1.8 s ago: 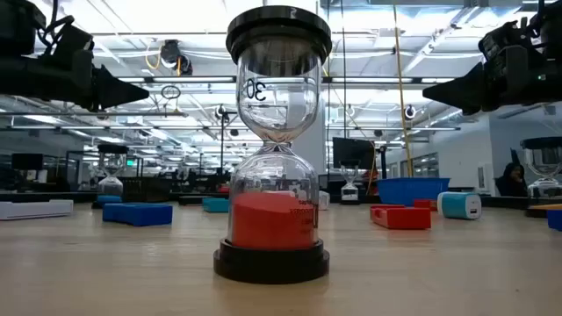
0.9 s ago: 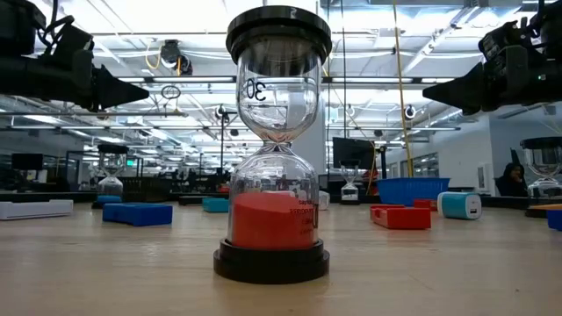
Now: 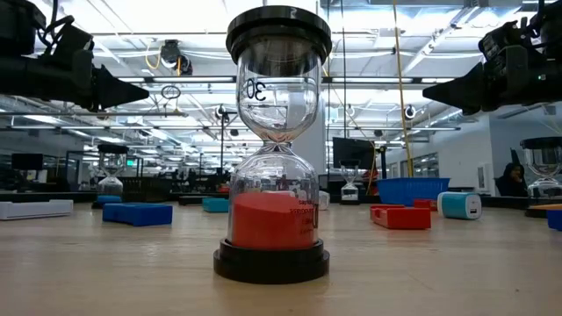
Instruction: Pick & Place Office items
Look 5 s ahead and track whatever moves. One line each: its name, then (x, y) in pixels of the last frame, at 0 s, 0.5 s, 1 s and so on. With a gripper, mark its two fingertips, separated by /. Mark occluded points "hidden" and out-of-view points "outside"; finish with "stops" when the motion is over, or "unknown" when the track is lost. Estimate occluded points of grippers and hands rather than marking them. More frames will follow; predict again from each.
robot's right gripper: (425, 116)/(425, 116) (425, 116)/(425, 116) (423, 101)/(423, 101) (423, 79)/(423, 79) (438, 30)/(438, 30) (397, 45)/(397, 45) (377, 85)/(377, 85) (404, 114)/(404, 115) (407, 154)/(416, 156) (408, 156)/(428, 160) (404, 167)/(420, 171)

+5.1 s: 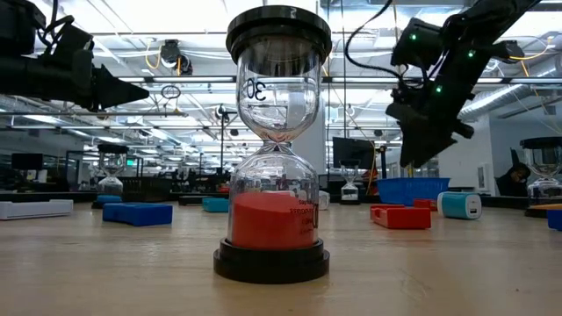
small black stapler: (194, 200) (194, 200) (194, 200) (194, 200) (194, 200) (194, 200) (171, 157) (146, 155) (143, 177) (146, 195) (146, 195)
robot's left gripper: (150, 95)/(150, 94) (152, 85)/(151, 82) (176, 111)/(176, 111) (202, 155)/(207, 153) (192, 192)/(203, 195) (190, 205)/(196, 207) (166, 156)/(174, 157) (134, 156)/(146, 156) (140, 174)/(153, 174) (142, 186)/(155, 187) (137, 187)/(153, 188)
robot's right gripper: (401, 164)/(412, 165) (356, 122)/(357, 123) (355, 93)/(355, 93) stops

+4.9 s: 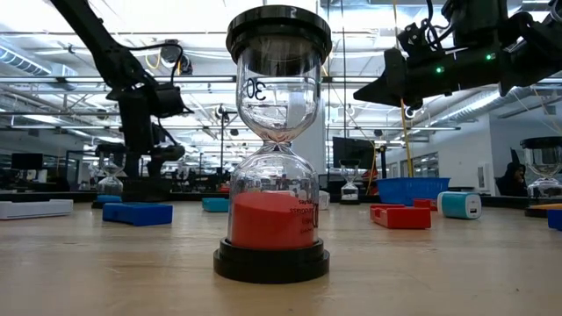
hourglass with white sand: (350, 183) (350, 183) (350, 183) (350, 183) (350, 183) (350, 183) (350, 183) (350, 183) (350, 183) (350, 183) (369, 176)
robot's left gripper: (138, 187)/(153, 188) (131, 178)/(149, 180) (173, 144)/(175, 143) (184, 114)/(184, 114) (183, 109)/(183, 109) (183, 110)/(183, 109) (182, 119)/(181, 118) stops
robot's right gripper: (355, 95)/(355, 95) (355, 95)/(355, 96) (355, 99)/(355, 99) (355, 95)/(355, 95) (352, 98)/(352, 98) (351, 89)/(352, 89) (339, 121)/(351, 123) (340, 147)/(355, 148) (339, 158)/(354, 158) (339, 168)/(353, 168) (342, 166)/(354, 166)

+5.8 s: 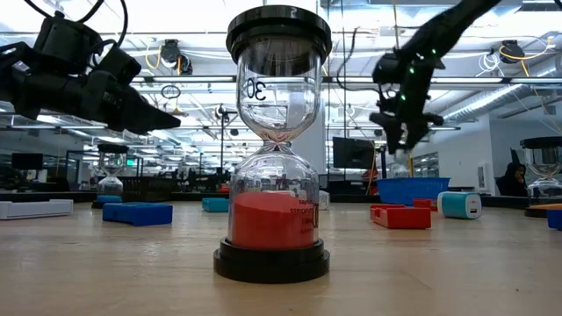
hourglass with white sand: (400, 165) (406, 179) stops
robot's left gripper: (181, 123)/(180, 123) (181, 123)/(180, 122) (181, 123)/(180, 123) (181, 124)/(180, 123) (180, 124)/(180, 124) (180, 124)/(180, 124) (181, 124)/(180, 123) (184, 119)/(184, 118) (186, 104)/(186, 103) (208, 109)/(208, 109) (216, 125)/(215, 124)
robot's right gripper: (392, 154)/(406, 153) (398, 169)/(411, 168) (397, 169)/(410, 168) (398, 169)/(411, 168) (398, 169)/(413, 168) (400, 137)/(414, 137) (380, 116)/(381, 116) (325, 73)/(325, 74) (325, 75)/(325, 75) (349, 70)/(349, 70) (409, 102)/(409, 102)

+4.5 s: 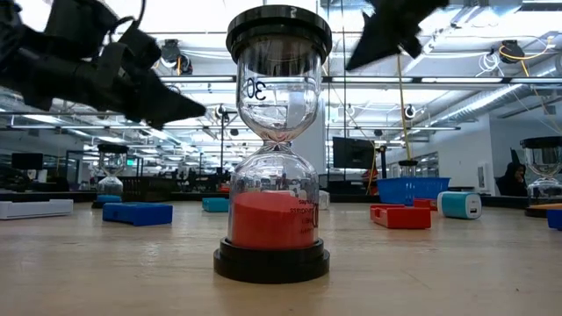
robot's left gripper: (208, 109)/(208, 109) (216, 125)/(215, 124) (211, 118)/(211, 117) (209, 122)/(209, 122) (209, 124)/(208, 123) (209, 125)/(208, 124) stops
robot's right gripper: (349, 70)/(349, 70) (409, 102)/(409, 102) outside outside outside outside outside outside outside outside outside

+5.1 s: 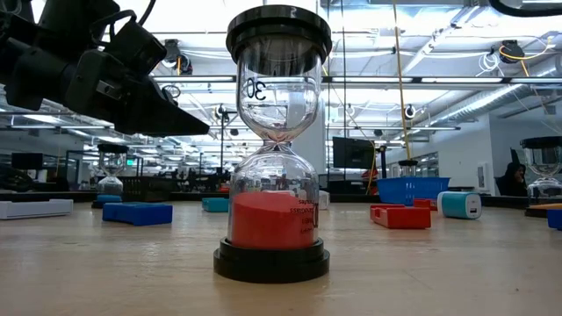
blue stapler: (137, 213) (137, 213) (137, 213) (137, 213) (137, 213) (137, 213) (137, 213) (136, 213) (135, 213) (135, 203) (137, 143)
robot's left gripper: (207, 129)/(206, 128) (207, 129)/(206, 128) (207, 129)/(206, 128) (207, 131)/(206, 130) (191, 125)/(189, 125) (145, 136)/(138, 133) (163, 176)/(123, 184) (169, 193)/(132, 203) (163, 214)/(128, 225) (149, 213)/(128, 220) (161, 141)/(144, 139)
robot's right gripper: outside outside outside outside (332, 18)/(332, 18) (332, 16)/(332, 16) (332, 19)/(332, 19) (332, 20)/(332, 20) (332, 21)/(332, 21) (334, 40)/(334, 40) (361, 64)/(361, 64)

